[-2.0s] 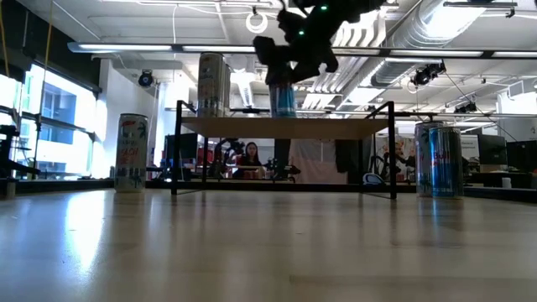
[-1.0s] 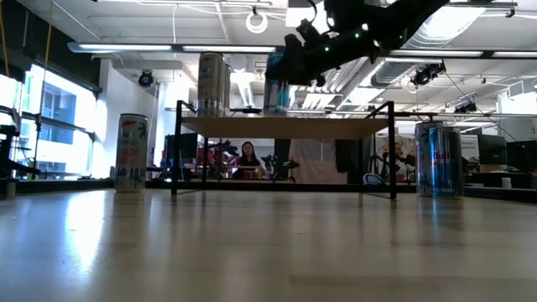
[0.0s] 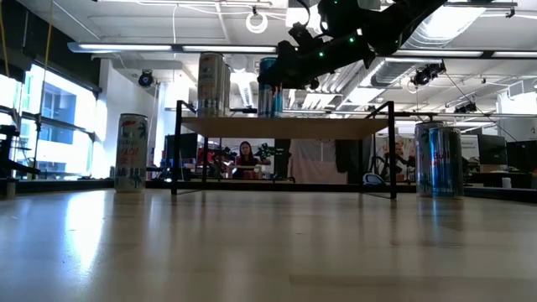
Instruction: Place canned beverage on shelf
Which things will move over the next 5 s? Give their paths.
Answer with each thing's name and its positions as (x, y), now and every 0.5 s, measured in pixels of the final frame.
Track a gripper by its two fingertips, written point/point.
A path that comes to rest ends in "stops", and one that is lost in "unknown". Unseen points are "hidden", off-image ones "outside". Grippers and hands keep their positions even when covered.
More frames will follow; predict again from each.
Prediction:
robot's right gripper: (259, 81)/(269, 87) (259, 80)/(268, 86) (259, 83)/(270, 86) (258, 83)/(274, 89) (262, 71)/(278, 79) (268, 83)/(284, 93) (296, 73)/(312, 86) (312, 80)/(330, 98) (295, 50)/(309, 75) (298, 65)/(311, 77) (279, 84)/(279, 84)

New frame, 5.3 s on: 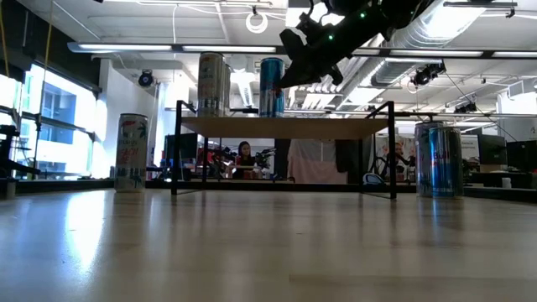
blue Red Bull can: (271, 89) (268, 90) (265, 92) (265, 92) (261, 94) (257, 96) (256, 96) (255, 96) (249, 98) stops
robot's right gripper: (280, 86)/(280, 86) (275, 91)/(275, 91) (273, 91)/(273, 91) (271, 86)/(271, 86) (266, 89)/(266, 89) (249, 83)/(249, 83) (268, 100)/(268, 100) (266, 100)/(266, 100) (258, 97)/(258, 97) (249, 89)/(249, 89) (265, 101)/(265, 101)

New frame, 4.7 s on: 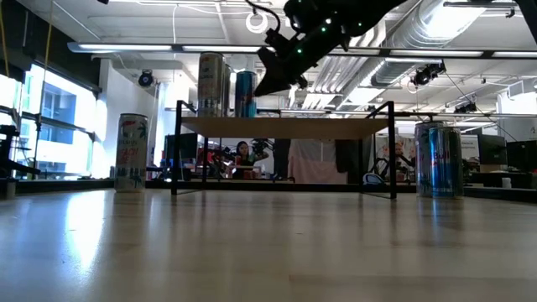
robot's right gripper: (255, 95)/(255, 95) (264, 99)/(264, 99) (256, 93)/(256, 93) (253, 93)/(253, 93) (249, 90)/(249, 90) (263, 89)/(263, 89) (317, 74)/(317, 74) (326, 25)/(326, 25) outside outside outside

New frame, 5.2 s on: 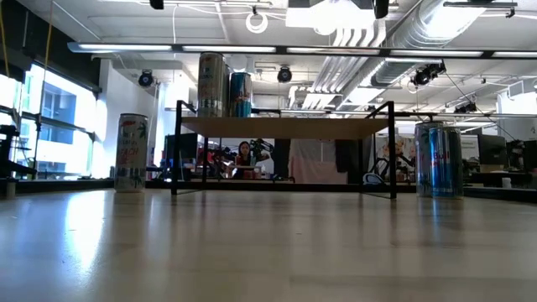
robot's right gripper: outside outside outside/(342, 16) outside/(356, 15) (411, 70)/(443, 73) (424, 121)/(455, 119) (432, 140)/(464, 136) (422, 142)/(453, 139) (426, 143)/(457, 141) (429, 143)/(459, 141) (434, 142)/(456, 140)

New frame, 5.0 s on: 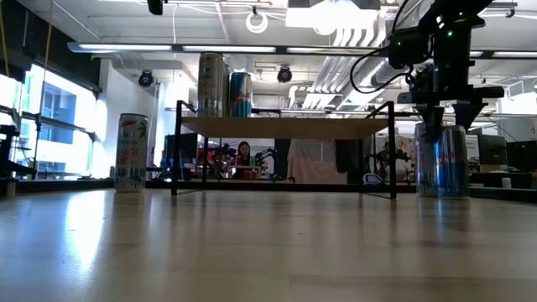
blue Red Bull can: (451, 162) (423, 88) (400, 21) hidden hidden hidden hidden (285, 0) (295, 64) (298, 88) (297, 88)
robot's right gripper: (434, 142)/(456, 140) (421, 61)/(436, 74) outside/(376, 11) outside outside outside outside outside (291, 46)/(304, 53) (293, 71)/(307, 77) (290, 71)/(304, 76)

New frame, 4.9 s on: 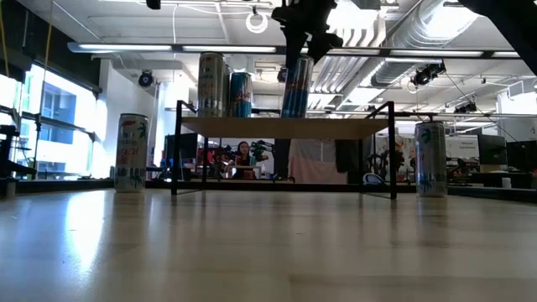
robot's right gripper: (290, 71)/(304, 76) (290, 71)/(304, 76) (290, 71)/(305, 77) (285, 70)/(306, 77) (280, 60)/(299, 71) (293, 12)/(309, 31) outside/(345, 23) (347, 13)/(355, 44) (344, 39)/(347, 62) (313, 68)/(315, 86) (300, 70)/(298, 90)

